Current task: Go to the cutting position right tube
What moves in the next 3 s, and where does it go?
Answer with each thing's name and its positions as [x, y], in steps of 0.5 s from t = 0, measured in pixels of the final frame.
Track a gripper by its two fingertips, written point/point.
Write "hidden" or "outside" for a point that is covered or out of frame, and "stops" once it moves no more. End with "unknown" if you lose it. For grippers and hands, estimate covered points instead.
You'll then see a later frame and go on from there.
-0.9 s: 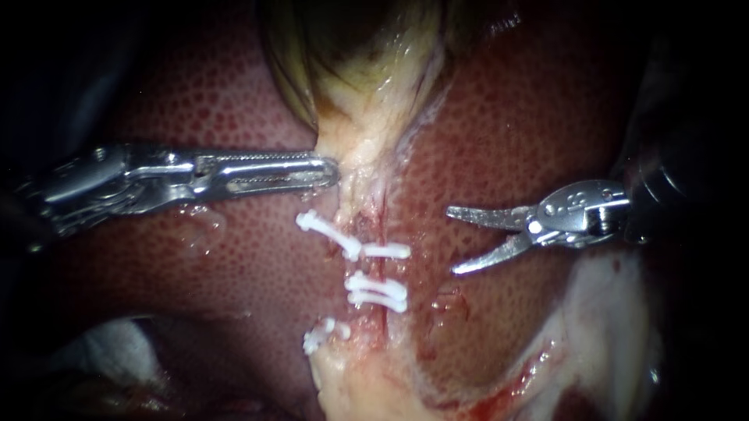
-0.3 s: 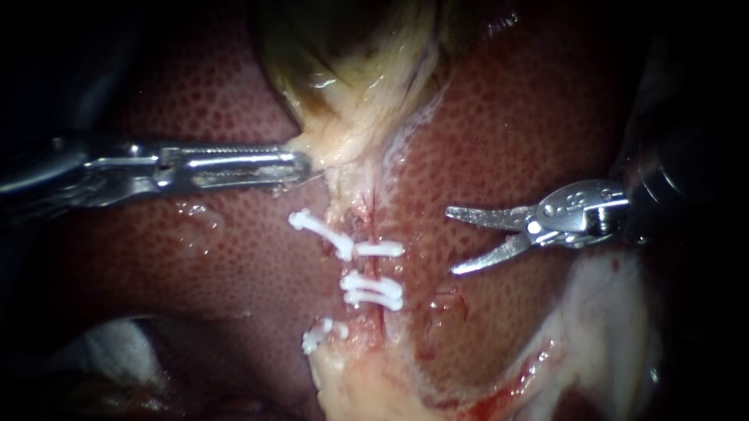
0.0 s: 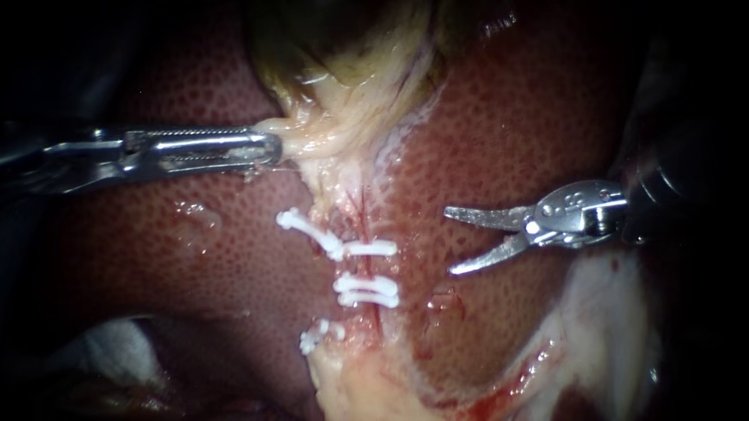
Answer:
tube with three white clips: [369, 269] [367, 269] [367, 269] [367, 269] [361, 271] [353, 273] [348, 275]
left gripper: [280, 143]/[280, 153] [277, 143]/[277, 153] [275, 141]/[275, 153] [273, 140]/[273, 152] [272, 137]/[272, 148] [272, 132]/[272, 144] [272, 130]/[272, 141]
right gripper: [445, 212]/[449, 271] [426, 222]/[432, 280] [394, 234]/[393, 288] [368, 253]/[355, 299] [348, 262]/[328, 304] [331, 264]/[308, 305] [321, 265]/[296, 306]

